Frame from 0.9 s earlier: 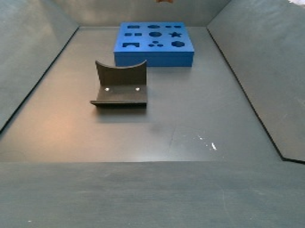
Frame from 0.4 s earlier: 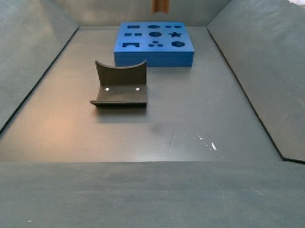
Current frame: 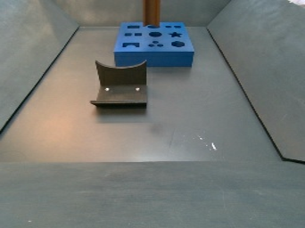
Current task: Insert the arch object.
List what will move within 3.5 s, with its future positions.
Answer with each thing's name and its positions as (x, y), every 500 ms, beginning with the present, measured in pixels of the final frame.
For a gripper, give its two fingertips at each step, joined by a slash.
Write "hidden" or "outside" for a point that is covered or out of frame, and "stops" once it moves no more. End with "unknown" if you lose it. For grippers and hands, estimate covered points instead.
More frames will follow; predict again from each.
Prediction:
brown arch-shaped peg: (152, 12) (145, 17) (139, 19) (134, 21) (132, 22) (131, 22) (131, 24) (131, 26)
robot gripper: outside outside outside (121, 2)/(144, 2) (120, 4)/(142, 4) (118, 7)/(141, 7) (119, 16)/(141, 17) (120, 22)/(142, 22)

